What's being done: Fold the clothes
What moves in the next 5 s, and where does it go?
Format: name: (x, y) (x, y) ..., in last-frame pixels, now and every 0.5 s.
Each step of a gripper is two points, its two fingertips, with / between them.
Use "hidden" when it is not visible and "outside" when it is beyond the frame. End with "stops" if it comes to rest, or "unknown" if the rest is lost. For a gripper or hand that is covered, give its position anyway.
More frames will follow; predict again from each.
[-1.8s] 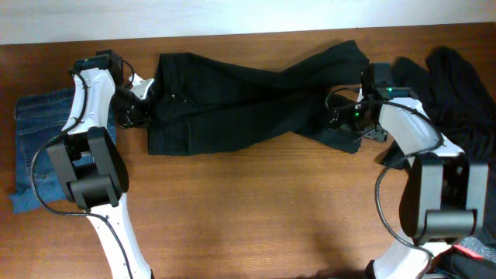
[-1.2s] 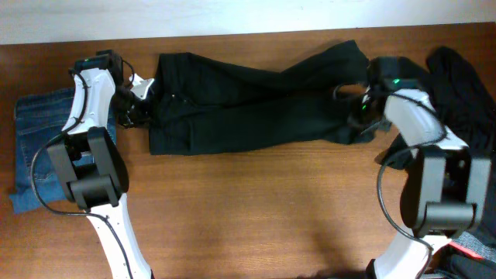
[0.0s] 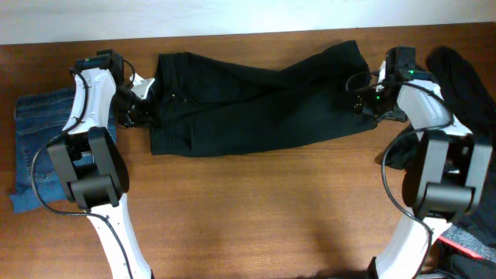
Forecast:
black trousers: (253, 104) (252, 109) (250, 120) (246, 131) (242, 138) (240, 139) (242, 135) (243, 132) stops
robot's left gripper: (160, 125)/(161, 124) (157, 129)/(164, 127) (158, 152)/(161, 151) (161, 184)/(162, 183) (146, 187)/(146, 187) (138, 165)/(142, 164) (133, 150)/(144, 148) (150, 120)/(160, 118) (155, 120)/(165, 119) stops
robot's right gripper: (358, 109)/(387, 114) (358, 130)/(368, 132) (357, 158)/(372, 161) (358, 175)/(376, 178) (358, 191)/(376, 194) (360, 163)/(377, 167) (376, 124)/(382, 125) (359, 71)/(390, 73) (344, 76)/(370, 76) (345, 81)/(349, 81) (350, 116)/(350, 116)

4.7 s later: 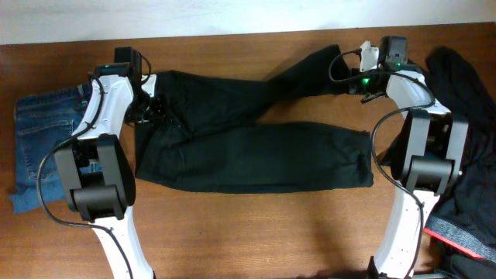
black trousers: (243, 132) (248, 133) (253, 135) (254, 138) (251, 143) (249, 147) stops
robot's right gripper: (346, 85)/(346, 85) (362, 97)/(363, 97) (380, 91)/(396, 98) (373, 112)/(399, 118) (355, 123)/(374, 127) (359, 149)/(360, 149) (385, 92)/(398, 100) (374, 82)/(393, 84) (349, 79)/(370, 73) (337, 79)/(356, 71) (347, 84)/(347, 84)

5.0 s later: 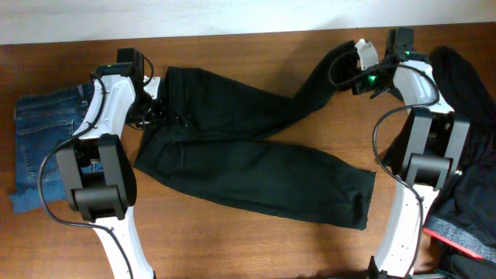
black trousers: (246, 146) (266, 141) (279, 138) (279, 138) (279, 138) (279, 138) (274, 138) (254, 137) (246, 136) stops
robot's left gripper: (157, 123)/(167, 122) (157, 123)/(167, 122) (157, 120)/(166, 119) (160, 75)/(168, 75) (201, 60)/(206, 62) (211, 84)/(215, 85) (205, 93)/(208, 94) (167, 98)/(169, 98) (157, 104)/(167, 102) (137, 111)/(155, 110) (137, 133)/(155, 131)
robot's right gripper: (348, 86)/(348, 86) (405, 121)/(408, 122) (391, 115)/(401, 118) (385, 82)/(419, 91) (374, 100)/(403, 108) (374, 104)/(402, 113) (368, 105)/(395, 112) (368, 106)/(394, 113) (354, 113)/(386, 118) (364, 120)/(398, 127) (361, 154)/(397, 164)

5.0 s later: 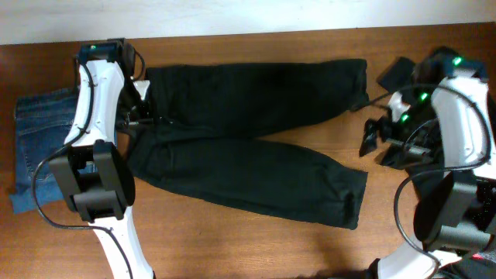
black trousers: (245, 136) (247, 136) (252, 137) (257, 138) stops
robot's left gripper: (137, 135)/(155, 134) (149, 166)/(166, 164) (160, 178)/(177, 176) (169, 186)/(180, 185) (169, 186)/(174, 186) (169, 186)/(175, 185) (166, 185)/(173, 184) (137, 185)/(152, 183) (141, 196)/(159, 190) (147, 193)/(162, 186) (145, 198)/(162, 189)
robot's right gripper: (358, 158)/(395, 167) (337, 196)/(369, 207) (346, 199)/(375, 213) (356, 199)/(374, 209) (366, 174)/(382, 182) (367, 187)/(388, 196) (354, 194)/(379, 205) stops

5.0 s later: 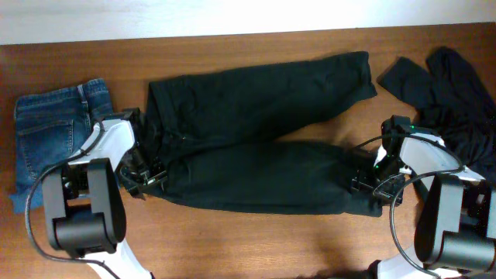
black trousers: (257, 137) (257, 137) (256, 136) (252, 134) (252, 133) (253, 134) (250, 133) (248, 133) (252, 142) stops
robot's left gripper: (145, 198)/(162, 189) (157, 193)/(161, 189) (156, 190)/(158, 189) (143, 172)/(145, 171) (142, 173)/(144, 171) (142, 174)/(144, 173) (141, 177)/(144, 176) (135, 164)/(138, 163) (131, 177)/(134, 176) (129, 171)/(132, 169) (135, 153)/(137, 152)
robot's right gripper: (353, 193)/(378, 204) (353, 193)/(378, 204) (362, 198)/(369, 200) (355, 196)/(362, 199) (349, 191)/(366, 201) (351, 196)/(370, 212) (351, 211)/(352, 211) (364, 183)/(365, 184) (371, 194)/(372, 194) (374, 193)/(377, 195) (372, 203)/(376, 205)

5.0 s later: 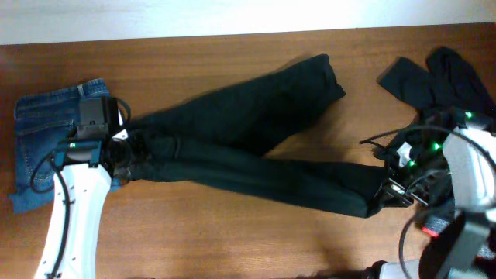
black trousers: (250, 144) (247, 133) (247, 123) stops
robot's left gripper: (135, 153)/(137, 152) (145, 127)/(148, 126) (146, 120)/(149, 119) (147, 114)/(150, 112) (146, 113)/(148, 112) (147, 116)/(149, 115) (147, 117)/(149, 116) (147, 119)/(149, 118) (147, 120)/(149, 119) stops
robot's right gripper: (372, 203)/(376, 205) (369, 176)/(373, 178) (337, 118)/(365, 127) (344, 125)/(377, 128) (356, 147)/(376, 148) (341, 153)/(361, 152) (322, 150)/(345, 137) (309, 121)/(337, 97) (353, 133)/(389, 104) (339, 157)/(352, 124) (333, 178)/(344, 144)

